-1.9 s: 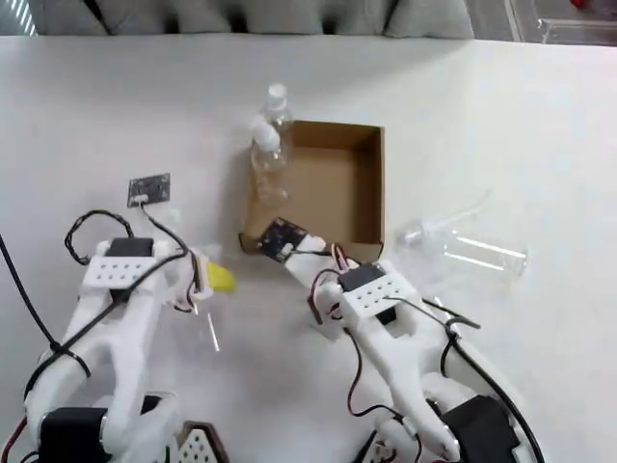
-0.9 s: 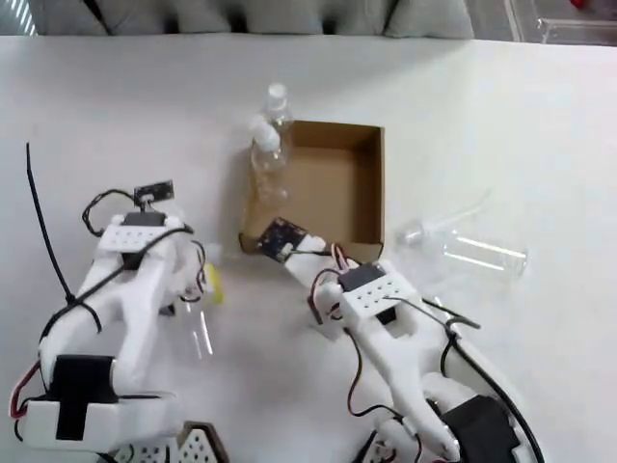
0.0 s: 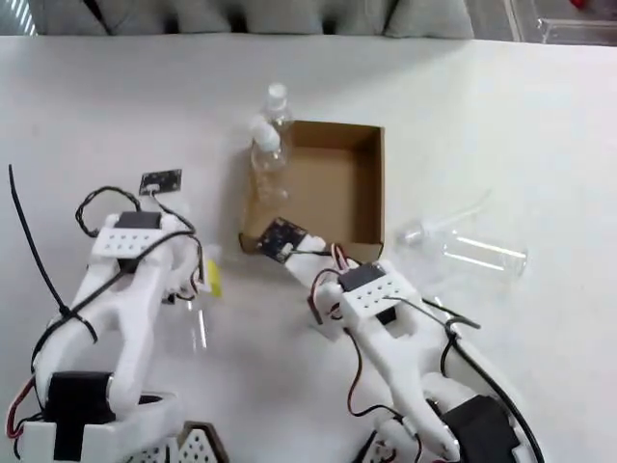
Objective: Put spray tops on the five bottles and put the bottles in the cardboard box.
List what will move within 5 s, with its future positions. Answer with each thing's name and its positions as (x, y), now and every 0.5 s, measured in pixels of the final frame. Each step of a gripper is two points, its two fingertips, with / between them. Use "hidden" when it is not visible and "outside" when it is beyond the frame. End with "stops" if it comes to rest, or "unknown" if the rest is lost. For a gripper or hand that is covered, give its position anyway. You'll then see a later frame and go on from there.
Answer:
clear plastic bottle: (188, 311) (188, 307) (187, 303) (180, 302) (140, 294) (99, 286) (85, 284) (79, 286) (77, 287) (77, 287) (105, 277)
white spray top: (214, 254) (215, 250) (216, 246) (216, 247) (218, 249) hidden hidden (214, 253) (211, 249) (207, 243) hidden
left gripper: (167, 303)/(218, 296) (166, 293)/(224, 287) (166, 284)/(229, 279) (163, 290)/(218, 284) (120, 288)/(171, 271) (76, 282)/(125, 257) (62, 281)/(107, 256) (56, 284)/(99, 257) (53, 285)/(96, 258) (53, 285)/(96, 258) (77, 263)/(129, 243)
right gripper: (337, 326)/(347, 314) (337, 326)/(347, 314) (337, 326)/(347, 314) (337, 326)/(347, 314) (330, 334)/(340, 321) (293, 316)/(307, 297) (252, 288)/(267, 266) (220, 267)/(233, 245) (205, 254)/(218, 234) (202, 246)/(214, 230) (239, 250)/(251, 235)

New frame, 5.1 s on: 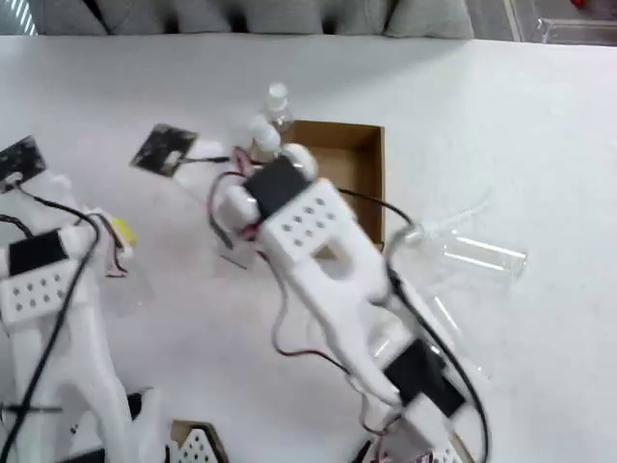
clear plastic bottle: (111, 275) (186, 230) (238, 256) (246, 266) (251, 268) (255, 270) (254, 272) (254, 273) (255, 271) (255, 272) (250, 260)
white spray top: hidden hidden (506, 137) (485, 119) (391, 115) (297, 112) (255, 154) (263, 210) (262, 212) (261, 217) (249, 206)
left gripper: (82, 258)/(135, 240) (174, 211)/(223, 205) (217, 228)/(276, 242) (223, 239)/(285, 258) (229, 242)/(289, 260) (234, 245)/(292, 262) (234, 245)/(288, 267) (234, 245)/(289, 268) (234, 245)/(292, 262) (234, 246)/(292, 264) (229, 231)/(284, 247)
right gripper: (246, 251)/(258, 236) (382, 170)/(409, 159) (489, 107)/(542, 107) (470, 87)/(529, 91) (372, 87)/(423, 85) (275, 87)/(317, 79) (234, 134)/(269, 123) (231, 169)/(273, 145) (271, 117)/(282, 115) (257, 149)/(267, 144) (266, 171)/(275, 165)

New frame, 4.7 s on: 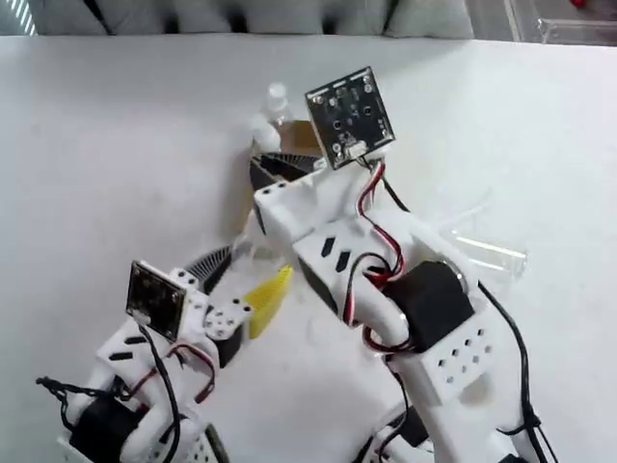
clear plastic bottle: (255, 273) (246, 251) (238, 230) (232, 228) (223, 235) (220, 237) (225, 218) (233, 200) (240, 191) (246, 193) (253, 197)
white spray top: (260, 221) (242, 196) (216, 173) (207, 162) (196, 170) (189, 187) (192, 174) (214, 150) (223, 139) (232, 142) (242, 148)
left gripper: (234, 246)/(291, 265) (226, 221)/(279, 235) (213, 203)/(263, 208) (206, 200)/(257, 202) (198, 208)/(251, 209) (193, 216)/(248, 216) (195, 199)/(248, 195) (210, 176)/(260, 177) (219, 162)/(267, 165) (226, 164)/(274, 166) (234, 169)/(281, 171)
right gripper: (253, 159)/(261, 153) (274, 178)/(284, 173) (280, 229)/(289, 223) (254, 271)/(261, 264) (236, 288)/(241, 281) (246, 284)/(251, 277) (296, 272)/(303, 268) (340, 259)/(348, 256) (359, 253)/(367, 251) stops

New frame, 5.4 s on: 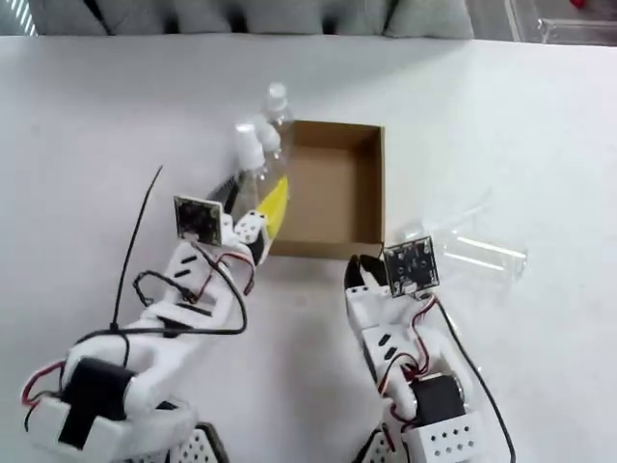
clear plastic bottle: (258, 201) (261, 209) (262, 212) (264, 214) stops
white spray top: (251, 152) (254, 163) (255, 166) (261, 170) (266, 178) (263, 181) stops
left gripper: (240, 174)/(286, 176) (242, 184)/(288, 187) (242, 188)/(289, 191) (245, 189)/(297, 196) (249, 190)/(306, 203) (247, 190)/(307, 205) (241, 200)/(301, 216) (227, 236)/(288, 253) (211, 274)/(273, 290) (203, 289)/(264, 304) (202, 292)/(259, 307)
right gripper: (353, 256)/(362, 255) (353, 256)/(362, 255) (353, 256)/(362, 255) (353, 256)/(362, 255) (353, 257)/(362, 256) (353, 258)/(362, 258) (353, 258)/(362, 258) (353, 258)/(362, 258) (362, 265)/(371, 262) (385, 286)/(396, 277) (415, 313)/(429, 299)

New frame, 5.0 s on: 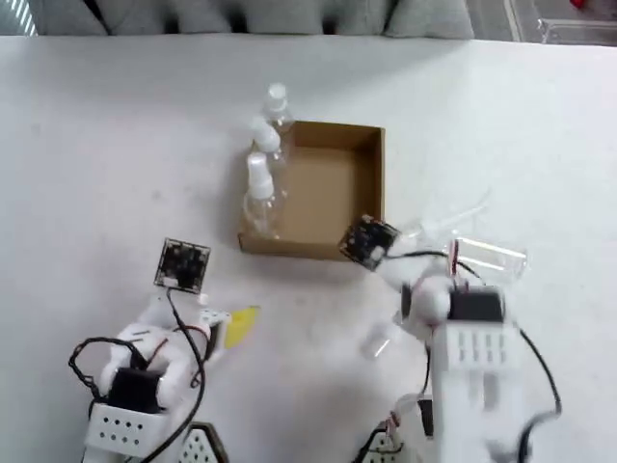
white spray top: (390, 333) (390, 333) (390, 333) (390, 333) hidden hidden hidden hidden (394, 281) (354, 303) (348, 309)
right gripper: (415, 313)/(429, 299) (399, 335)/(413, 303) (391, 346)/(401, 308) (393, 342)/(399, 315) (393, 348)/(398, 327) (402, 332)/(410, 315) (422, 298)/(434, 286) (452, 263)/(468, 257) (398, 266)/(419, 268) (385, 267)/(419, 268) (409, 260)/(438, 245)

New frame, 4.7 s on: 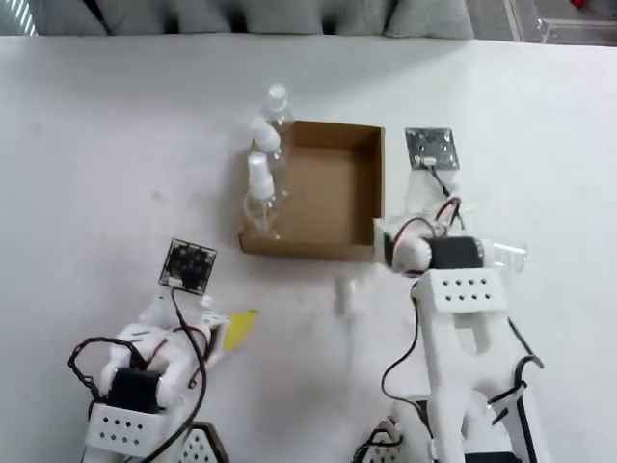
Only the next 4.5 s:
clear plastic bottle: (478, 251) (478, 251) (478, 251) (481, 252) (478, 257) (474, 251) (469, 245) (464, 248) (466, 244) (471, 233)
right gripper: (396, 264)/(433, 264) (417, 258)/(441, 231) (425, 233)/(433, 198) (432, 234)/(438, 202) (435, 235)/(442, 216) (444, 220)/(453, 204) (452, 206)/(465, 192) (467, 180)/(483, 174) (461, 184)/(479, 184) (390, 256)/(408, 253)

